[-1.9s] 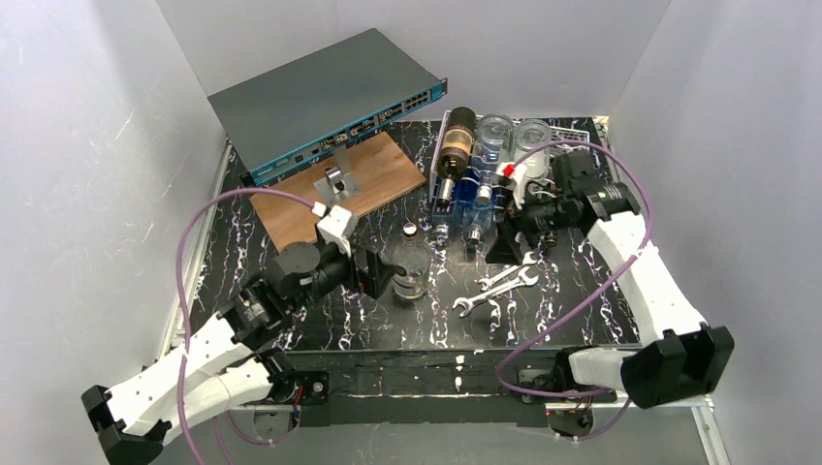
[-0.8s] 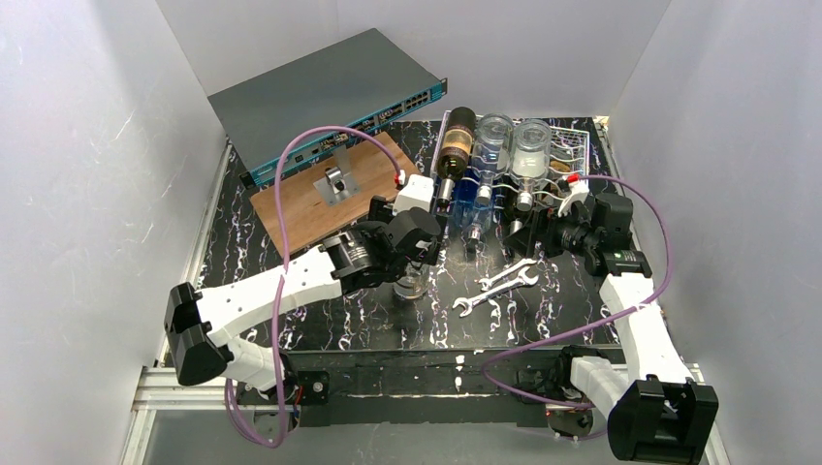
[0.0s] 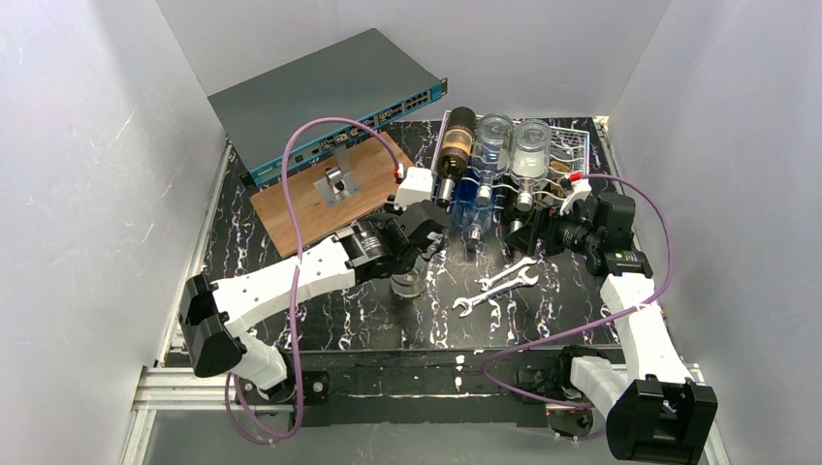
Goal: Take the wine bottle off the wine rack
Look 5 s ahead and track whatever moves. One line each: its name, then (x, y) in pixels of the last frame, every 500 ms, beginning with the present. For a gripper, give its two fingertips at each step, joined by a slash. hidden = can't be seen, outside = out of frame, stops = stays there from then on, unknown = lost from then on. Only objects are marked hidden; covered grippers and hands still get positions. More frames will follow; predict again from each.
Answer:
clear bottle with black cap: (407, 266) (389, 233) (384, 212) stops
robot's left gripper: (405, 226)/(415, 228) (386, 190)/(396, 191) (378, 164)/(387, 165) (364, 168)/(397, 169) (348, 176)/(389, 182) (346, 225)/(381, 242) (332, 240)/(367, 257) (327, 238)/(363, 255) stops
robot's right gripper: (507, 235)/(532, 231) (506, 237)/(532, 233) (507, 237)/(533, 233) (506, 240)/(531, 233) (510, 245)/(532, 230) (526, 211)/(555, 200) (523, 192)/(557, 193) (519, 180)/(548, 186) (519, 179)/(541, 185) (517, 181)/(538, 188) (517, 185)/(535, 191)

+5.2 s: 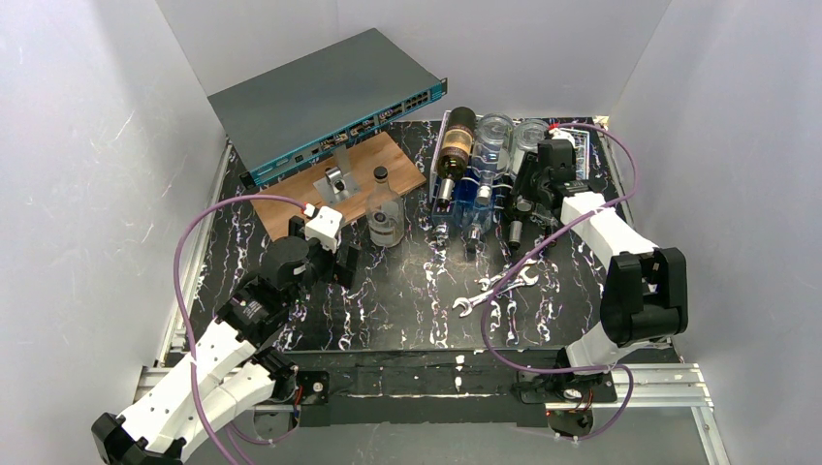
clear bottle with white label: (529, 157) (532, 157) (540, 158) (548, 159) (549, 162) (549, 166) (544, 169) (535, 170) (523, 180) (496, 199) (467, 240)
robot's left gripper: (325, 239)/(361, 257) (325, 239)/(360, 257) (325, 239)/(360, 257) (325, 239)/(360, 257) (327, 240)/(362, 258) (333, 241)/(367, 262) (345, 245)/(375, 271) (359, 252)/(383, 283) (368, 252)/(389, 286) (389, 264)/(404, 304) (403, 261)/(413, 304)
robot's right gripper: (517, 185)/(535, 191) (520, 185)/(533, 190) (527, 189)/(540, 194) (539, 188)/(552, 193) (544, 195)/(557, 200) (543, 200)/(557, 204) (542, 203)/(556, 207) (532, 206)/(546, 208) (523, 221)/(535, 220) (505, 244)/(516, 238) (483, 282)/(490, 271)

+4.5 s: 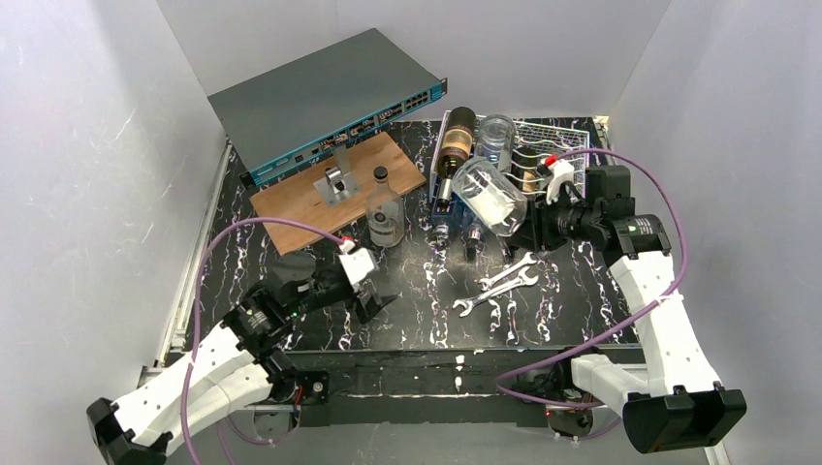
clear bottle with white label: (495, 200) (465, 243) (439, 281) (440, 287) (439, 290) (435, 292) (431, 288) (427, 284) (419, 283) (410, 284) (407, 283)
robot's left gripper: (381, 259)/(398, 297) (401, 263)/(412, 305) (414, 272)/(418, 314) (425, 273)/(431, 313) (410, 278)/(426, 313) (407, 278)/(426, 311) (407, 276)/(427, 309) (402, 274)/(424, 305) (399, 274)/(421, 304) (390, 283)/(412, 312) (385, 283)/(409, 311)
robot's right gripper: (510, 237)/(522, 233) (487, 273)/(495, 263) (474, 300)/(479, 288) (474, 302)/(478, 289) (472, 304)/(476, 291) (470, 301)/(473, 288) (470, 297)/(473, 284) (465, 291)/(468, 277) (453, 286)/(455, 269) (425, 289)/(427, 271) (416, 287)/(418, 260)

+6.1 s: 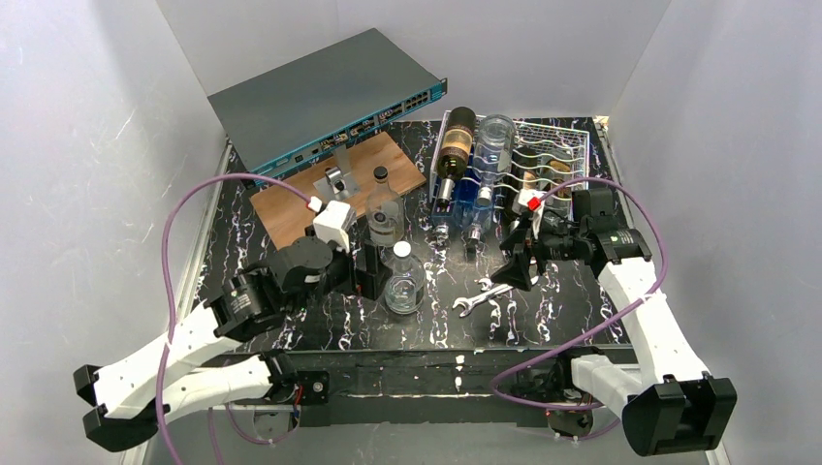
clear bottle with white label: (403, 281) (403, 281) (403, 281) (403, 281) (403, 281) (388, 270) (366, 251) (344, 232) (344, 229) stops
robot's left gripper: (356, 260)/(393, 271) (372, 247)/(413, 254) (387, 248)/(427, 257) (392, 249)/(417, 254) (397, 251)/(409, 254) (366, 243)/(378, 245) (334, 215)/(346, 216) (333, 197)/(345, 197) (331, 193)/(343, 192) (334, 190)/(345, 189) (331, 186)/(349, 185)

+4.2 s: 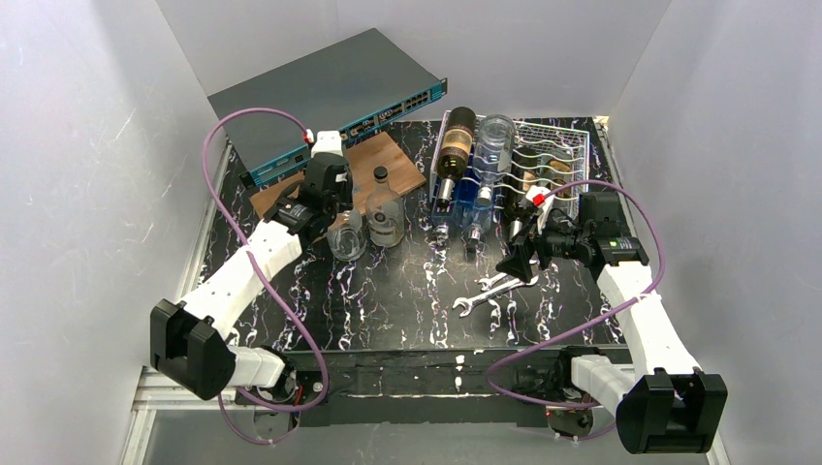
robot's left gripper: (332, 193)/(343, 192) (334, 190)/(345, 189) (329, 183)/(352, 181) (321, 182)/(361, 184) (327, 217)/(363, 232) (331, 251)/(362, 272) stops
robot's right gripper: (496, 265)/(513, 239) (497, 265)/(514, 239) (497, 265)/(514, 239) (497, 265)/(514, 239) (502, 259)/(518, 233) (478, 223)/(499, 199) (470, 197)/(502, 184) (477, 173)/(511, 174) (478, 175)/(507, 181) (478, 174)/(502, 180) (478, 181)/(497, 187)

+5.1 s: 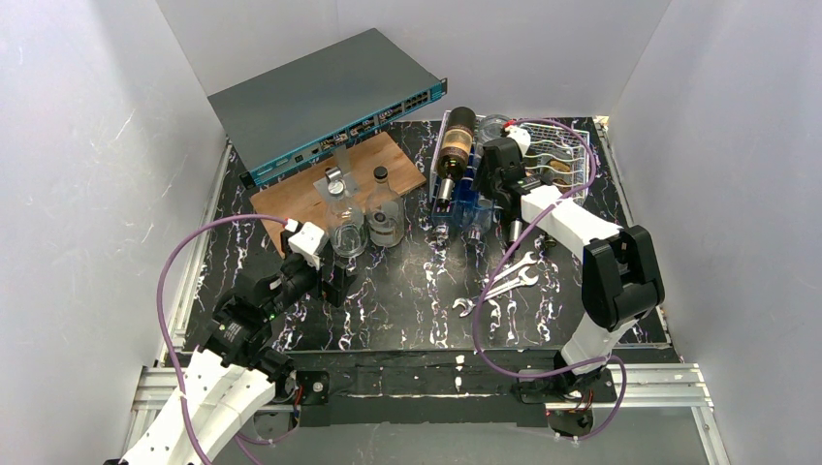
clear bottle with silver cap: (492, 153) (491, 154) (492, 155) (506, 155) (513, 158) (515, 159) (514, 159) (507, 162) (494, 169) (480, 183) (465, 208)
robot's right gripper: (479, 180)/(495, 185) (481, 184)/(494, 188) (488, 186)/(502, 188) (504, 186)/(517, 189) (511, 193)/(525, 196) (514, 197)/(528, 200) (514, 197)/(528, 199) (505, 204)/(518, 204) (496, 208)/(507, 206) (487, 228)/(497, 224) (481, 252)/(489, 244)

